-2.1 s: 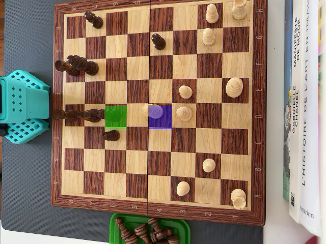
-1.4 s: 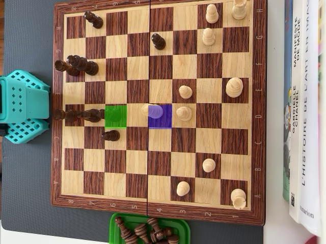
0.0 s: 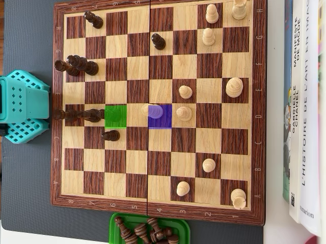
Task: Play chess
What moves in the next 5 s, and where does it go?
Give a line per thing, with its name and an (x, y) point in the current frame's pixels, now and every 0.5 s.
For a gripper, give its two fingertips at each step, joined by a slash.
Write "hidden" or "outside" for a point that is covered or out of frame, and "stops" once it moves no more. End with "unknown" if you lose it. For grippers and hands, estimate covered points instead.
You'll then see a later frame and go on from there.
gripper: outside outside outside outside outside outside outside outside (107, 97)/(106, 109) (78, 102)/(77, 112) (79, 104)/(79, 112)

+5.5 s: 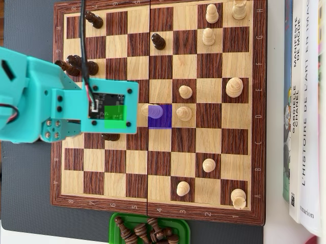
gripper: (89, 105)/(88, 113) (98, 106)/(97, 114) (98, 110)/(97, 118) (100, 110)/(99, 118) (105, 109)/(104, 117) (104, 109)/(103, 117) (103, 109)/(103, 113) (103, 109)/(103, 112) (102, 113)/(102, 117) (90, 158)/(88, 162) (97, 214)/(96, 218)

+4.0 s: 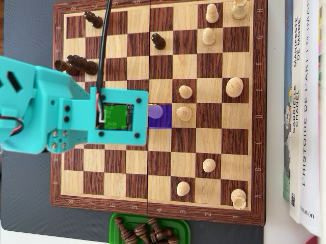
black chess pawn: hidden hidden (103, 227) hidden hidden hidden (132, 232) stops
gripper: (102, 113)/(102, 117) (90, 158)/(88, 162) (97, 214)/(96, 218) (116, 238)/(115, 241) (114, 235)/(111, 243) (122, 223)/(120, 233) (110, 136)/(110, 145) (124, 118)/(124, 129) (132, 103)/(132, 118) (145, 98)/(144, 113) (148, 103)/(147, 116)

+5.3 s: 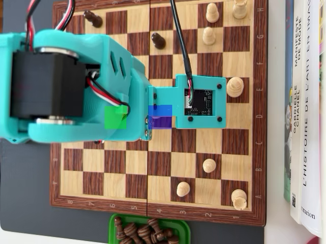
white chess queen: (152, 110) (152, 110) (152, 110) (152, 110) (152, 110) (152, 110) (152, 110) (143, 109) hidden hidden hidden
gripper: (151, 104)/(151, 116) (151, 104)/(151, 116) (151, 99)/(151, 110) (148, 101)/(148, 112) (150, 101)/(150, 112) (150, 103)/(150, 114) (150, 103)/(150, 108) (142, 103)/(141, 107) (118, 105)/(118, 110) (108, 108)/(107, 112) (102, 110)/(102, 114)

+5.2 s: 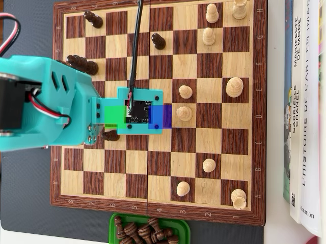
gripper: (101, 110)/(101, 114) (104, 110)/(104, 114) (104, 110)/(104, 115) (104, 110)/(104, 118) (105, 109)/(104, 121) (105, 107)/(104, 120) (102, 102)/(102, 116) (98, 98)/(97, 114) (110, 93)/(109, 113) (65, 61)/(64, 91) outside

